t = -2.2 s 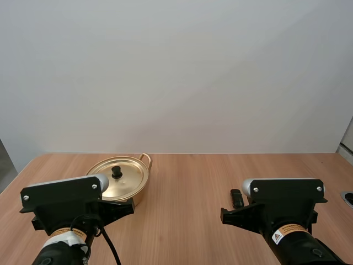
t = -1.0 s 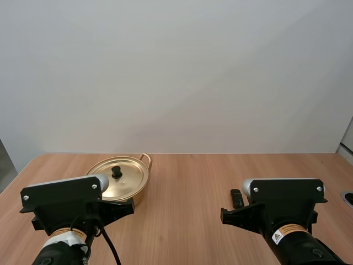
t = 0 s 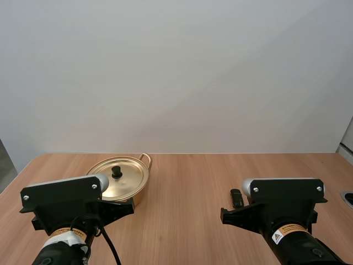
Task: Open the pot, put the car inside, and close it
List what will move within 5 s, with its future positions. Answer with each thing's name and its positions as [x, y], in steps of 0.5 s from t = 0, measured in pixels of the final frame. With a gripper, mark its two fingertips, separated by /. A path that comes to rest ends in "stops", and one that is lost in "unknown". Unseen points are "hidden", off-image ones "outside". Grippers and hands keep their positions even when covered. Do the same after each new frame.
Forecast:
gold pot lid with black knob: [116, 178] [116, 178] [116, 178] [116, 178] [116, 178] [116, 178] [116, 178] [116, 178] [116, 179] [115, 161] [115, 135]
robot's left gripper: [98, 190]/[98, 190] [94, 173]/[94, 173] [54, 88]/[54, 88] [33, 33]/[33, 33] [73, 35]/[73, 35] [105, 106]/[105, 106] [108, 146]/[122, 150] [106, 163]/[128, 169] [111, 166]/[122, 169] [111, 161]/[120, 164] [101, 79]/[112, 83]
robot's right gripper: [252, 196]/[252, 196] [253, 196]/[253, 196] [274, 115]/[274, 115] [271, 123]/[271, 123] [261, 143]/[261, 143] [261, 143]/[261, 143] [261, 142]/[261, 142] [261, 142]/[261, 142] [261, 142]/[261, 142] [261, 142]/[261, 142] [256, 153]/[256, 153]

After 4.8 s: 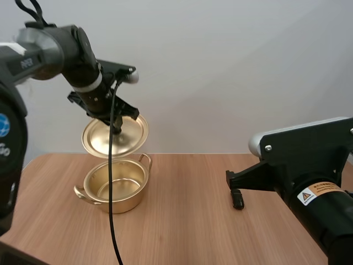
black toy car: [237, 199] [237, 199] [237, 199] [237, 199] [238, 200] [236, 176] [207, 138] [145, 139] [129, 152] [125, 168] [120, 184]
robot's left gripper: [109, 119]/[119, 122] outside outside outside outside outside outside outside outside outside outside
robot's right gripper: [260, 145]/[260, 145] [250, 156]/[250, 156] [234, 146]/[250, 140] [225, 177]/[247, 171] [226, 205]/[245, 199] [232, 188]/[243, 185] [199, 113]/[210, 108] [132, 129]/[142, 122] [108, 171]/[116, 161] [108, 184]/[115, 175] [111, 191]/[117, 182]

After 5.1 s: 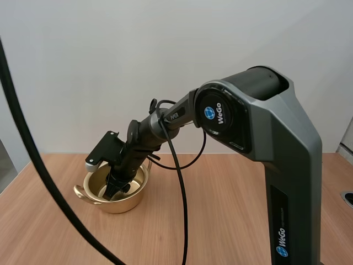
gold pot lid with black knob: hidden hidden hidden hidden hidden hidden [100, 103] [110, 152] [116, 159] [116, 169] [115, 179]
robot's left gripper: outside outside outside outside outside outside [94, 89]/[106, 93] [106, 138]/[116, 141] [112, 146]/[122, 149] [111, 158]/[121, 161] [111, 166]/[121, 169]
robot's right gripper: [111, 190]/[117, 181] [113, 190]/[119, 180] [110, 192]/[119, 179] [109, 153]/[110, 152] [167, 76]/[167, 76] [251, 20]/[251, 20] [267, 1]/[267, 1] stops

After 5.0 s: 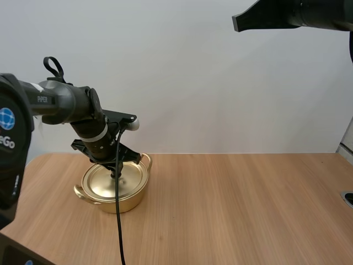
robot's left gripper: [111, 166]/[121, 169] [104, 153]/[128, 159] [82, 85]/[115, 85] [63, 123]/[101, 123] [72, 141]/[102, 143] [68, 148]/[92, 149] [79, 138]/[82, 138] [99, 159]/[103, 159] [103, 177]/[106, 177] [103, 187]/[106, 187] [103, 187]/[106, 187]
robot's right gripper: [268, 1]/[268, 1] [265, 6]/[265, 6] [242, 63]/[242, 63] [248, 117]/[248, 117] [260, 135]/[260, 135] [262, 134]/[262, 134] stops

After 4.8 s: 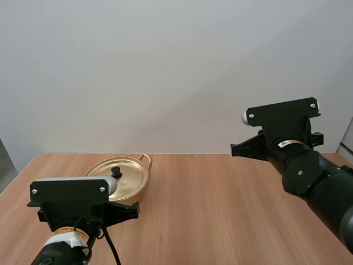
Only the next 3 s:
robot's right gripper: [264, 135]/[264, 135] [264, 135]/[264, 135] [266, 126]/[266, 126] [279, 120]/[279, 120] [261, 152]/[261, 152] [255, 196]/[255, 196] [255, 196]/[255, 196]

